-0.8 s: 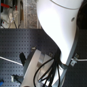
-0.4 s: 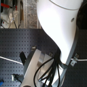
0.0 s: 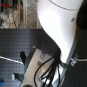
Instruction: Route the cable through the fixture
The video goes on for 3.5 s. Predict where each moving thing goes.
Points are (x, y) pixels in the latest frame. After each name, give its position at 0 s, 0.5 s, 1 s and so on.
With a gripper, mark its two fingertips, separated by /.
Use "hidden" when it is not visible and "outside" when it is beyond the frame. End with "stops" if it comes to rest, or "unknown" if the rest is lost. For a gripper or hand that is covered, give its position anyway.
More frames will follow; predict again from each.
white cable: (43, 64) (43, 61) (43, 58) (43, 56) (43, 55) stops
robot gripper: (39, 64)/(38, 67) (36, 60)/(35, 62) (32, 56)/(31, 58) (29, 52)/(28, 55) (27, 53)/(27, 55) (25, 53)/(25, 56) (24, 52)/(25, 55) (24, 51)/(24, 54)

